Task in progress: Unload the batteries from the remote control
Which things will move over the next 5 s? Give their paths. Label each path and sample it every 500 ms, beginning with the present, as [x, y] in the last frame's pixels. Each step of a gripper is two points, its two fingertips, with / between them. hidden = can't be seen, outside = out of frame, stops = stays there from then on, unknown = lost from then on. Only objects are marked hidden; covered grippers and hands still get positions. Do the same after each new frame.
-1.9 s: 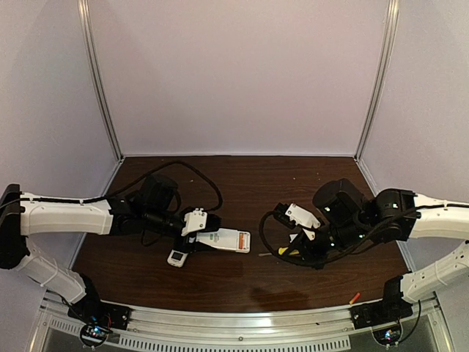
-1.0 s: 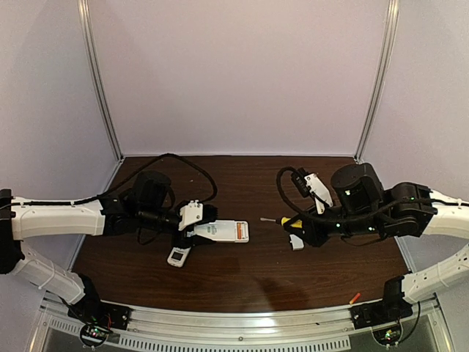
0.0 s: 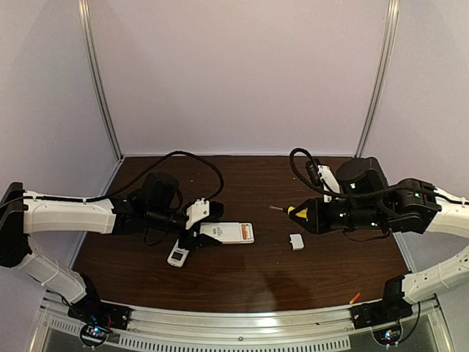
white remote with open battery compartment: [226, 232] [231, 229] [236, 226] [241, 224] [246, 223] [248, 223] [248, 223] [248, 224] [246, 225] [246, 228] [245, 230]
orange battery: [244, 232] [249, 227] [254, 223] [258, 222] [263, 221] [265, 221] [266, 221] [266, 223] [264, 224] [263, 228] [263, 230]
yellow-handled screwdriver: [295, 212] [299, 210] [302, 209] [301, 208] [295, 212] [292, 216] [292, 218] [291, 219] [290, 220] [290, 223] [290, 226]
robot's left gripper: [219, 224]/[220, 242] [222, 221]/[224, 238] [228, 217]/[231, 234] [233, 216]/[235, 234] [238, 216]/[240, 234] [239, 216]/[241, 234] [240, 216]/[242, 234] [240, 216]/[242, 234] [239, 218]/[240, 236] [239, 221]/[239, 239] [238, 223]/[238, 241]
robot's right gripper: [291, 214]/[296, 214] [295, 210]/[299, 210] [297, 210]/[301, 211] [296, 210]/[300, 211] [290, 214]/[294, 215] [286, 219]/[290, 220] [287, 220]/[291, 221] [287, 221]/[290, 222] [285, 223]/[288, 224] [286, 227]/[289, 228] [286, 229]/[289, 230]

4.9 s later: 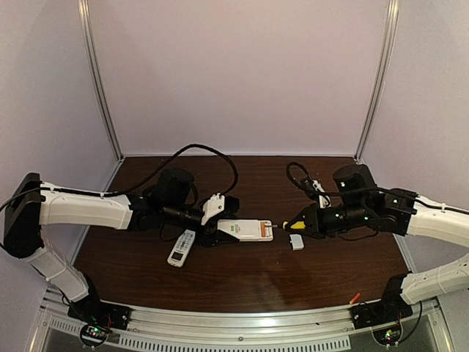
white remote with open battery compartment: [245, 230] [245, 231] [247, 231] [249, 229] [251, 229] [251, 231] [251, 237] [252, 245] [251, 252] [248, 261] [244, 251]
orange battery: [263, 230] [264, 230] [265, 230] [267, 228] [269, 226] [270, 227] [270, 233] [270, 240] [264, 243] [248, 241] hidden
yellow-handled screwdriver: [290, 226] [291, 227] [292, 227] [295, 226] [296, 225] [297, 227] [298, 234] [298, 239] [296, 241] [293, 236] [301, 229]
robot's left gripper: [238, 222]/[238, 241] [239, 223]/[238, 242] [240, 223]/[240, 241] [242, 222]/[242, 240] [243, 223]/[243, 240] [244, 223]/[245, 239] [244, 233]/[244, 246] [245, 241]/[245, 254] [243, 253]/[243, 264] [240, 257]/[240, 268] [237, 244]/[237, 258]
robot's right gripper: [286, 229]/[289, 229] [287, 230]/[290, 231] [288, 231]/[291, 231] [291, 229]/[293, 229] [291, 229]/[294, 229] [294, 229]/[296, 228] [294, 237]/[296, 237] [294, 242]/[296, 242] [293, 241]/[295, 241] [291, 240]/[294, 240] [299, 232]/[302, 232]

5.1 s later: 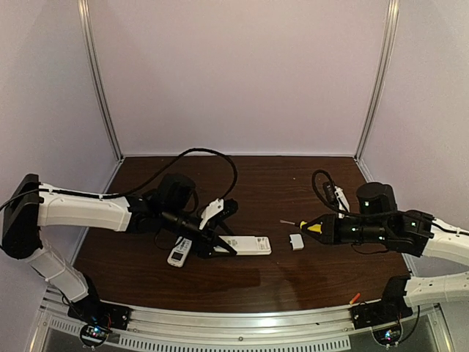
white remote with open battery compartment: [243, 246] [227, 213] [226, 197] [234, 200] [237, 209] [237, 213] [236, 223] stops
yellow-handled screwdriver: [305, 226] [312, 216] [315, 215] [316, 213] [312, 216] [311, 216] [310, 216] [306, 221] [298, 232] [291, 243] [285, 247]
robot's left gripper: [234, 239]/[235, 253] [218, 207]/[221, 222] [218, 191]/[221, 206] [227, 195]/[229, 209] [231, 204]/[233, 217] [231, 208]/[233, 221] [230, 200]/[235, 223] [212, 178]/[225, 199] [181, 188]/[201, 203] [161, 207]/[183, 217] [157, 222]/[178, 229]
robot's right gripper: [303, 228]/[306, 229] [310, 219]/[313, 219] [312, 217]/[315, 217] [313, 216]/[316, 216] [309, 218]/[312, 218] [308, 218]/[312, 218] [308, 218]/[311, 218] [304, 222]/[308, 221] [293, 237]/[297, 235] [285, 246]/[289, 244] [279, 249]/[283, 247]

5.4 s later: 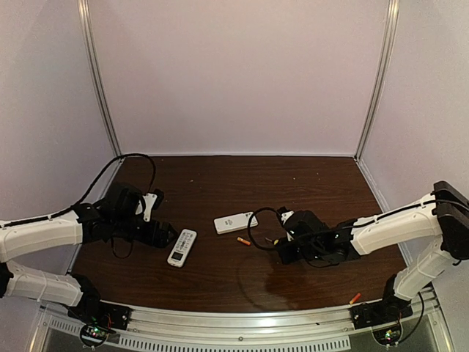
white remote with display: [182, 248] [182, 248] [182, 248] [182, 248] [182, 248] [183, 248] [187, 246] [205, 242] [226, 241] [234, 237] [239, 235]
robot's left gripper: [156, 229]/[177, 235] [157, 238]/[177, 244] [160, 248]/[181, 256] [164, 253]/[185, 263] [166, 255]/[187, 265] [173, 256]/[185, 261] [175, 254]/[188, 260] [191, 251]/[200, 257] [212, 251]/[216, 254] [219, 245]/[219, 247] [223, 247]/[221, 247]
robot's right gripper: [277, 248]/[281, 246] [274, 250]/[278, 249] [273, 256]/[279, 253] [271, 257]/[285, 252] [271, 254]/[293, 246] [276, 249]/[298, 242] [283, 247]/[305, 241] [290, 237]/[311, 227] [280, 234]/[297, 215] [262, 236]/[270, 209] [262, 237]/[268, 206]

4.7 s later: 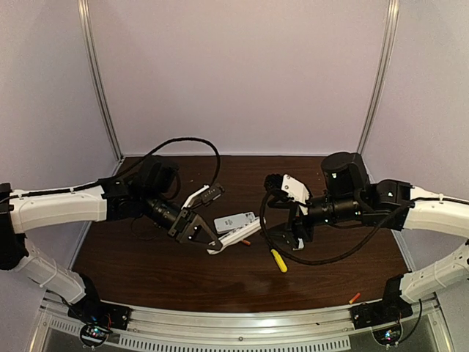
white remote with display: [237, 235] [241, 235] [244, 236] [241, 242] [239, 243] [241, 238] [243, 229] [245, 220] [255, 194] [247, 191] [244, 181]
robot's left gripper: [221, 246]/[220, 247] [226, 245]/[223, 245] [231, 246]/[226, 245] [227, 251]/[222, 247] [226, 249]/[221, 243] [232, 237]/[227, 235] [218, 213]/[214, 216] [194, 187]/[198, 203] [197, 193]/[197, 207] [201, 198]/[202, 203] [212, 199]/[210, 198]
robot's right gripper: [262, 234]/[269, 205] [260, 237]/[265, 206] [253, 247]/[254, 222] [253, 251]/[253, 235] [252, 253]/[252, 239] [247, 240]/[248, 236] [247, 236]/[248, 232] [254, 219]/[255, 216] [266, 189]/[267, 189] [259, 185]/[260, 187] [257, 173]/[257, 176]

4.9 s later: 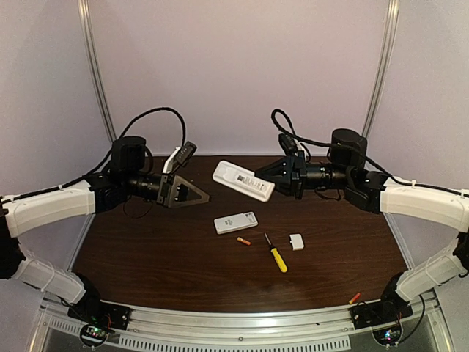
white remote with display: [244, 181] [243, 183] [240, 185] [236, 187] [234, 189] [234, 193] [226, 189] [212, 180] [194, 171] [187, 181] [182, 191]
robot's left gripper: [210, 199]/[208, 199] [219, 189]/[213, 187] [223, 187]/[217, 183] [227, 189]/[222, 186] [227, 187]/[222, 184] [225, 188]/[223, 187] [220, 190]/[220, 189] [206, 176]/[209, 174] [188, 171]/[192, 170] [175, 188]/[179, 187] [181, 191]/[185, 189]
robot's right gripper: [257, 174]/[257, 177] [256, 174]/[257, 177] [252, 178]/[252, 181] [247, 178]/[247, 181] [246, 181]/[246, 184] [245, 177]/[246, 183] [265, 164]/[282, 176] [276, 172]/[299, 177] [281, 170]/[308, 175] [248, 166]/[282, 172] [248, 174]/[281, 182]

